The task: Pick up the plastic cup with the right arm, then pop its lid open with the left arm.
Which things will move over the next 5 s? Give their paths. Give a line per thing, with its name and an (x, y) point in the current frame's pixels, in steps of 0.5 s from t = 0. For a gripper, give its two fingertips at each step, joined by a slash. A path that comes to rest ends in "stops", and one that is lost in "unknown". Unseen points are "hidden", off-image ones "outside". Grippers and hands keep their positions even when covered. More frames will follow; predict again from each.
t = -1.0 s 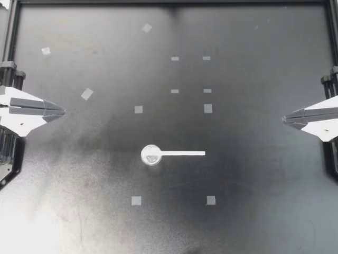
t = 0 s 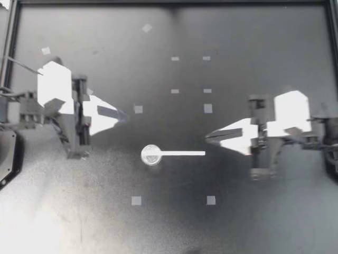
clear plastic cup: (152, 155) (152, 155) (152, 155) (152, 155) (152, 157) (154, 158) (154, 158) (185, 141) (171, 139) (166, 136) (175, 139)
clear plastic lid: (151, 155) (151, 155) (151, 155) (151, 155) (149, 156) (148, 158) (148, 158) (181, 139) (168, 138) (164, 132) (173, 120)
robot's left gripper: (121, 117)/(121, 117) (136, 142)/(136, 142) (139, 150)/(139, 150) (141, 152)/(141, 152) (142, 153)/(142, 153) (142, 153)/(142, 153) (142, 152)/(142, 152) (111, 119)/(111, 120) (143, 131)/(135, 131) (147, 136)/(141, 137) (147, 133)/(138, 138)
robot's right gripper: (213, 136)/(213, 136) (184, 157)/(186, 136) (171, 164)/(174, 139) (164, 168)/(167, 141) (160, 169)/(163, 143) (156, 172)/(158, 145) (157, 165)/(158, 152) (189, 149)/(189, 134) (172, 152)/(172, 133) (164, 146)/(164, 127) (177, 148)/(177, 131)

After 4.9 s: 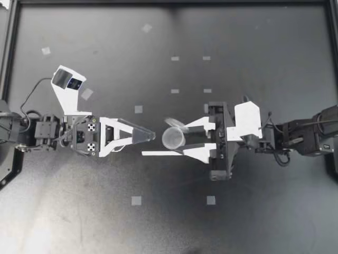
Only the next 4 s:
clear plastic cup: (174, 138) (180, 145) (192, 144) (199, 143) (199, 144) stops
clear plastic lid: (176, 124) (160, 101) stops
robot's left gripper: (147, 134)/(138, 136) (145, 125)/(143, 160) (149, 119)/(146, 162) stops
robot's right gripper: (176, 148)/(176, 131) (182, 156)/(180, 137) (203, 152)/(200, 132) (201, 153)/(199, 133) (201, 153)/(198, 133) stops

